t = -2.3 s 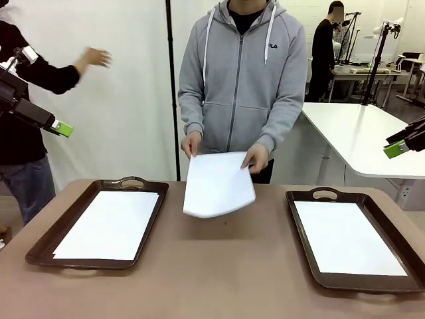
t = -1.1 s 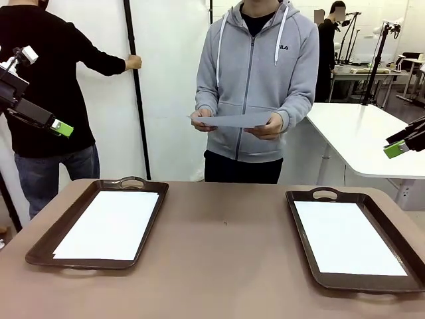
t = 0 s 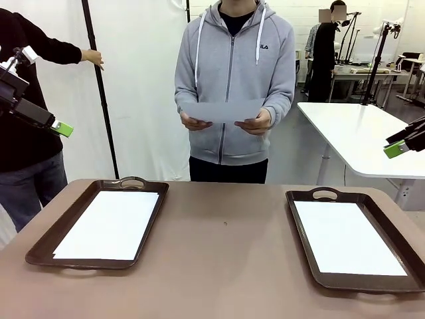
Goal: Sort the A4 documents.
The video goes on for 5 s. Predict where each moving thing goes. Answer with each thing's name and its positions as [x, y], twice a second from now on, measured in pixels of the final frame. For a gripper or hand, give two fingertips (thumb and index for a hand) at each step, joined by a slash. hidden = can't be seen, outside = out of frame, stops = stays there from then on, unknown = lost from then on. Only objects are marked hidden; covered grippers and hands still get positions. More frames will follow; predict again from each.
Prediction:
white A4 sheet: [222, 111] [222, 111] [221, 110] [226, 108] [236, 106] [242, 119] [236, 127] [229, 122] [228, 125] stops
hand on the left: [193, 113]/[200, 122] [191, 112]/[198, 121] [190, 111]/[196, 120] [165, 130]/[160, 141] [135, 155]/[115, 170] [140, 155]/[120, 171] [135, 158]/[116, 174] [128, 160]/[111, 177] [126, 161]/[108, 178] stops
hand on the right: [252, 114]/[235, 124] [251, 114]/[235, 124] [251, 114]/[234, 124] [256, 112]/[239, 121] [265, 111]/[246, 119] [265, 119]/[254, 127] [258, 126]/[252, 132] [254, 124]/[240, 131] [252, 128]/[239, 134] stops
robot's left gripper: [70, 133]/[62, 132] [70, 133]/[62, 132] [70, 133]/[62, 132] [70, 133]/[62, 132] [70, 133]/[62, 132] [70, 133]/[62, 132] [70, 133]/[62, 132] [70, 133]/[62, 132] [75, 133]/[67, 134] [107, 118]/[98, 132] [142, 119]/[132, 140]

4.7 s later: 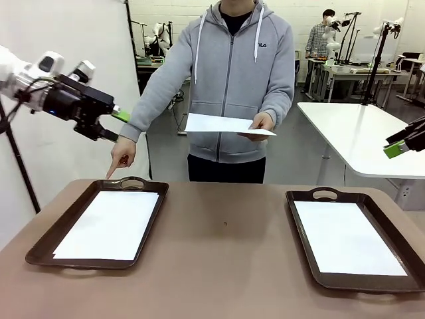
hand on the right: [250, 128]/[238, 134] [249, 128]/[237, 134] [249, 128]/[237, 133] [248, 128]/[236, 133] [247, 128]/[235, 133] [246, 128]/[234, 133] [246, 128]/[234, 133] [246, 127]/[234, 132] [246, 126]/[234, 131] [246, 126]/[240, 133] [247, 124]/[247, 135]
robot's left gripper: [125, 119]/[116, 137] [149, 108]/[142, 134] [163, 96]/[161, 127] [176, 104]/[174, 135] [187, 106]/[185, 138] [194, 108]/[192, 140] [196, 105]/[195, 136] [200, 109]/[200, 125] [200, 117]/[200, 118] stops

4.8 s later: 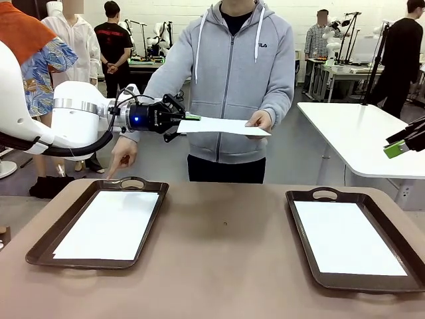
white A4 sheet: [222, 126] [221, 127] [221, 127] [221, 128] [207, 132] [184, 144] [147, 177] [129, 199] [121, 204] [118, 209] [114, 213]
hand on the right: [246, 125]/[245, 134] [249, 124]/[249, 135] [251, 124]/[253, 135] [252, 126]/[255, 132] [250, 149]/[255, 153] [264, 173]/[268, 177] [261, 176]/[264, 179] [261, 175]/[264, 179] [260, 177]/[263, 180] stops
robot's left gripper: [200, 119]/[200, 120] [200, 120]/[200, 120] [200, 120]/[200, 120] [200, 120]/[200, 120] [198, 119]/[198, 119] [179, 127]/[179, 128] [143, 158]/[143, 158] [127, 178]/[126, 178] [119, 186]/[119, 186] [105, 196]/[105, 196] [102, 203]/[101, 203]

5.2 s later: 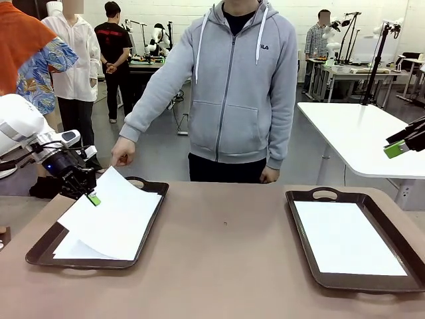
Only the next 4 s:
white A4 sheet: [111, 215] [109, 215] [109, 219] [110, 219] [109, 221] stops
hand on the left: [124, 161]/[106, 177] [124, 161]/[106, 177] [124, 161]/[107, 176] [125, 161]/[107, 176] [125, 161]/[107, 176] [125, 160]/[107, 176] [134, 161]/[118, 175] [158, 165]/[147, 175] [181, 169]/[176, 174]
robot's left gripper: [98, 204]/[97, 205] [93, 205]/[93, 205] [93, 211]/[92, 211] [93, 213]/[92, 214] [96, 213]/[84, 217] [98, 207]/[76, 214] [93, 201]/[68, 209] [91, 195]/[67, 203] [91, 196]/[67, 204]

